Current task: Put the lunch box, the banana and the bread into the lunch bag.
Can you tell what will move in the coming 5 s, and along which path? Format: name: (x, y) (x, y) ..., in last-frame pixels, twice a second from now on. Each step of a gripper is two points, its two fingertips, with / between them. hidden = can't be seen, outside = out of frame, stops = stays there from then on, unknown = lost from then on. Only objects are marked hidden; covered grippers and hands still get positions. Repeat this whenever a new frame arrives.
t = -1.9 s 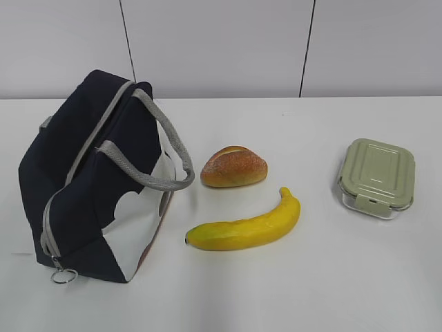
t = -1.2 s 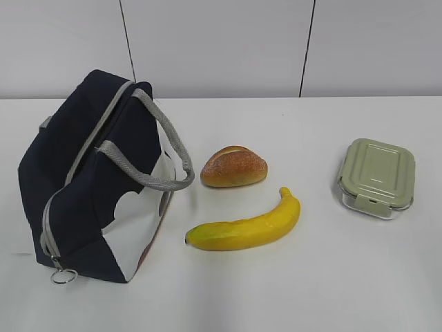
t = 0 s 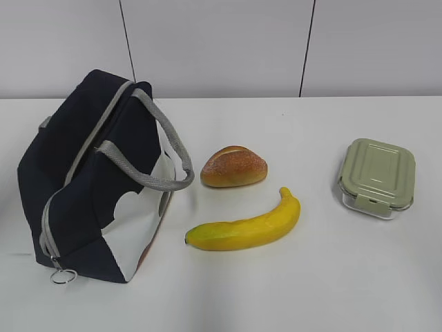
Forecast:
navy and white lunch bag: (97, 180) (97, 180) (97, 180) (96, 180) (96, 180) (104, 173) (115, 165) (119, 161) stops
robot's left gripper: outside (39, 82)/(67, 70) (63, 109)/(89, 100) (74, 110)/(83, 107) (78, 109)/(79, 108) (88, 103)/(88, 103) (103, 90)/(103, 90) (106, 85)/(106, 84) stops
robot's right gripper: outside outside outside outside outside outside outside outside outside (399, 171)/(434, 192) (416, 166)/(440, 192)

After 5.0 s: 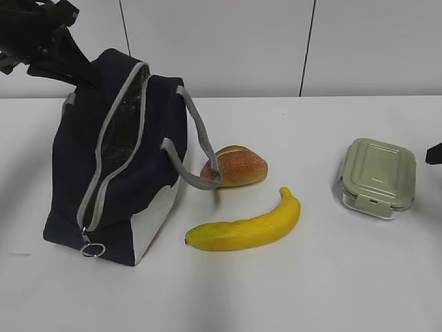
lunch box with green lid: (376, 178) (376, 178) (376, 178) (376, 178) (374, 178) (372, 178) (370, 178) (371, 172) (363, 143) (285, 76) (192, 75)
robot's left gripper: (105, 85)/(105, 85) (105, 86)/(105, 85) (113, 88)/(114, 88) (114, 88)/(114, 88) (114, 88)/(114, 88) (114, 89)/(114, 89) (114, 89)/(114, 89) (114, 89)/(114, 89) (114, 88)/(115, 88) (115, 87)/(115, 87) (118, 84)/(118, 84)
robot's right gripper: (416, 166)/(440, 192) (398, 168)/(419, 192) (383, 174)/(401, 197) (378, 170)/(394, 192) (378, 173)/(393, 195) (375, 176)/(385, 193) (374, 175)/(383, 192) (374, 168)/(382, 185) (364, 138)/(373, 155) (283, 69)/(295, 89) (186, 60)/(207, 83)

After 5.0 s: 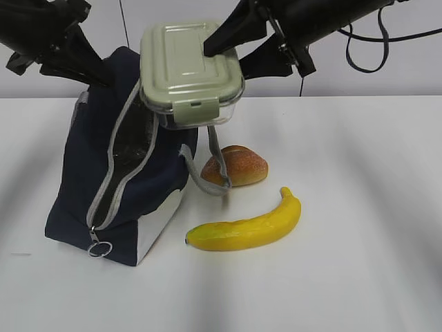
navy and white lunch bag: (125, 159) (131, 158) (136, 148) (130, 145) (124, 142) (126, 140) (119, 140) (108, 144) stops
lunch box with green lid: (192, 75) (171, 112) (162, 131) (149, 140) (136, 149) (136, 163) (130, 164) (123, 165) stops
robot's left gripper: (118, 84)/(118, 84) (124, 77)/(124, 77) (131, 69)/(131, 69) (131, 66)/(131, 66) (130, 63)/(130, 63) (124, 58)/(124, 58) (91, 64)/(91, 64) (73, 76)/(73, 76) (72, 78)/(72, 78) stops
robot's right gripper: (186, 60)/(207, 83) (162, 107)/(187, 122) (139, 127)/(165, 139) (104, 141)/(131, 151) (103, 138)/(131, 148) (100, 127)/(132, 139) (93, 121)/(127, 128) (176, 72)/(208, 74) (224, 108)/(257, 107) (233, 159)/(268, 162) (258, 217)/(297, 223)

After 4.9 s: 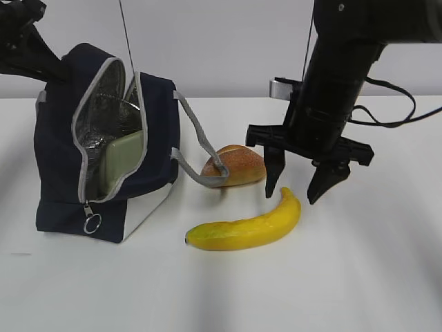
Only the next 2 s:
robot's right gripper: (255, 205)/(294, 209) (248, 220)/(285, 232) (249, 219)/(283, 236) (256, 227)/(289, 243) (253, 227)/(283, 242)

